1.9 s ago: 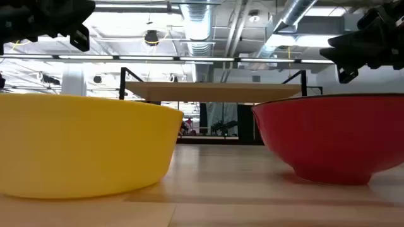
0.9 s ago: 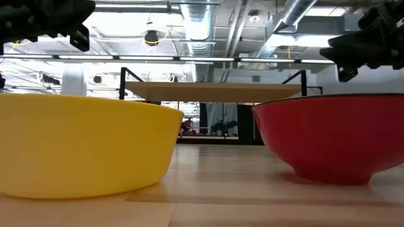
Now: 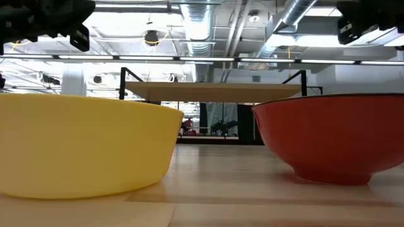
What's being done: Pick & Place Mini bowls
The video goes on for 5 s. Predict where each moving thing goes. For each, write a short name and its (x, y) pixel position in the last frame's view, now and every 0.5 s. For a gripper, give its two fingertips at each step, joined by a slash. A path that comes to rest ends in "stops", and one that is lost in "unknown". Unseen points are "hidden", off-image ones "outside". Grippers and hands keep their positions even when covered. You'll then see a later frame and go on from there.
robot's left gripper: (93, 5)/(93, 5) (93, 6)/(93, 5) (93, 6)/(93, 5) (94, 8)/(94, 7) (100, 20)/(99, 20) (100, 14)/(99, 14) (99, 12)/(99, 11) (99, 9)/(99, 8) (99, 6)/(98, 5) stops
robot's right gripper: outside/(338, 10) outside/(366, 9) outside/(370, 11) outside/(341, 15) (366, 66)/(374, 76) (362, 83)/(368, 86) (352, 97)/(357, 99) (354, 106)/(363, 108) (339, 120)/(350, 121) (343, 129)/(354, 130) (337, 130)/(348, 131)

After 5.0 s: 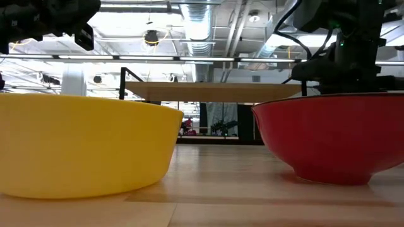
small red bowl with patterned interior: hidden hidden hidden hidden (269, 20) (244, 21) (226, 8) (217, 0) (203, 0) (191, 1) (185, 1)
robot's left gripper: (99, 4)/(98, 3) (98, 2)/(98, 1) outside outside outside outside outside outside outside outside outside
robot's right gripper: (337, 130)/(348, 131) (335, 139)/(346, 141) (337, 138)/(338, 139) (331, 127)/(331, 127) (294, 60)/(294, 60) (256, 30)/(256, 30) (245, 10)/(245, 10) outside outside outside outside

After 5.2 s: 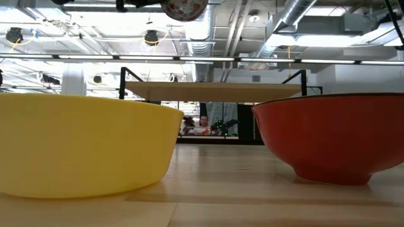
small red bowl with patterned interior: (184, 1) (185, 1) (186, 1) (181, 4) (170, 10) (167, 11) (174, 13) (177, 29) (179, 47) (175, 59) (180, 65)
robot's left gripper: outside outside outside (167, 2)/(167, 2) (152, 7)/(152, 7) (157, 23)/(157, 23) (161, 17)/(161, 17) (169, 39)/(170, 39) (167, 55)/(167, 55) (158, 64)/(159, 63) (166, 68)/(166, 67)
robot's right gripper: outside outside outside outside outside outside outside outside outside/(311, 2) outside/(312, 5) outside/(312, 6)

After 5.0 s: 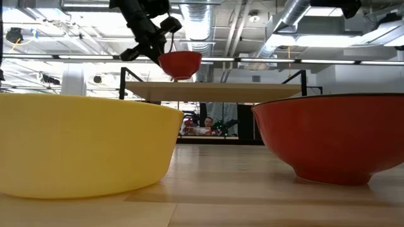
small red bowl with patterned interior: (180, 65) (178, 69) (179, 72) stops
robot's left gripper: (166, 68)/(166, 67) (162, 72)/(162, 72) (164, 74)/(164, 74) (163, 74)/(164, 74) (162, 75)/(165, 74) (160, 75)/(165, 72) (152, 47)/(158, 42) (141, 12)/(144, 3) (134, 13)/(134, 2) (128, 4)/outside (128, 4)/outside
robot's right gripper: outside/(312, 6) outside/(312, 6) outside/(312, 6) outside/(312, 6) outside/(312, 6) outside/(313, 5) outside/(313, 5) outside outside outside outside

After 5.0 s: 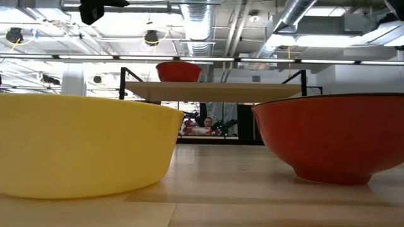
small red bowl with patterned interior: hidden hidden hidden hidden hidden hidden (398, 96) (388, 87) (382, 84) (355, 73) (275, 29)
robot's left gripper: (128, 4)/outside (128, 1)/outside (128, 1)/outside outside outside outside outside outside outside outside outside
robot's right gripper: outside outside outside outside outside outside outside outside outside (378, 85)/(378, 85) (284, 30)/(284, 30)

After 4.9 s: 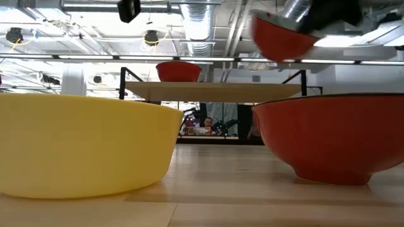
small red bowl with patterned interior: (284, 36) (241, 2) (221, 0) (205, 0) (194, 0) (193, 0) (194, 0) (193, 1) (191, 0) (190, 0) (187, 0)
robot's right gripper: (298, 40)/(298, 40) (254, 2)/(254, 2) outside outside outside outside outside outside outside outside outside

